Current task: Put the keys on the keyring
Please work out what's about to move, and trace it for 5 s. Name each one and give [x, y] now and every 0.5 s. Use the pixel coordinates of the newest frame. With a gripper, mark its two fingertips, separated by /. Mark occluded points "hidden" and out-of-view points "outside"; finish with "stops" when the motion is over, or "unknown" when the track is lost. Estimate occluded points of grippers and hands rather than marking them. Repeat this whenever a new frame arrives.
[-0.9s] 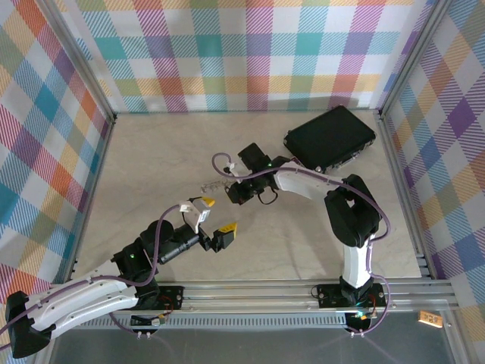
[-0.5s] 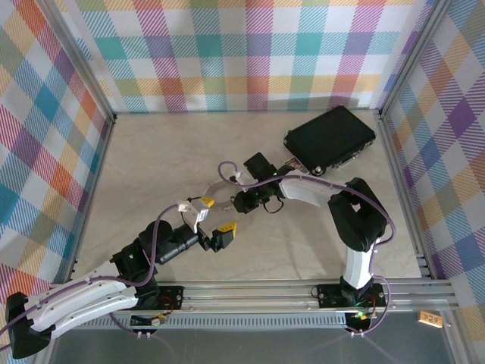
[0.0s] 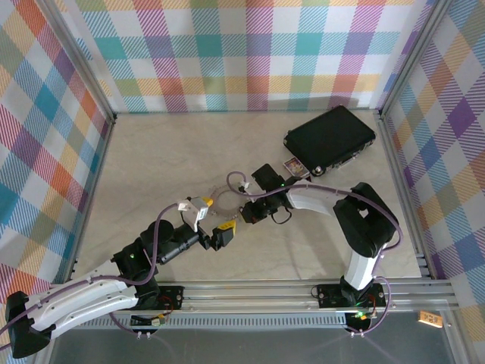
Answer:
robot's left gripper: [213, 202]/[234, 221] [212, 202]/[234, 219] [205, 202]/[229, 217] [189, 196]/[217, 205] [174, 191]/[204, 196] [159, 193]/[190, 195] [144, 194]/[174, 191] [139, 196]/[168, 190] [140, 189]/[167, 183] [148, 182]/[174, 177] [147, 180]/[173, 175]
robot's right gripper: [244, 219]/[244, 219] [249, 227]/[250, 226] [249, 228]/[255, 225] [266, 212]/[280, 203] [289, 204]/[314, 195] [307, 199]/[335, 194] [316, 202]/[344, 199] [317, 196]/[345, 193] [318, 190]/[345, 187] [321, 179]/[347, 177] [325, 171]/[351, 173]

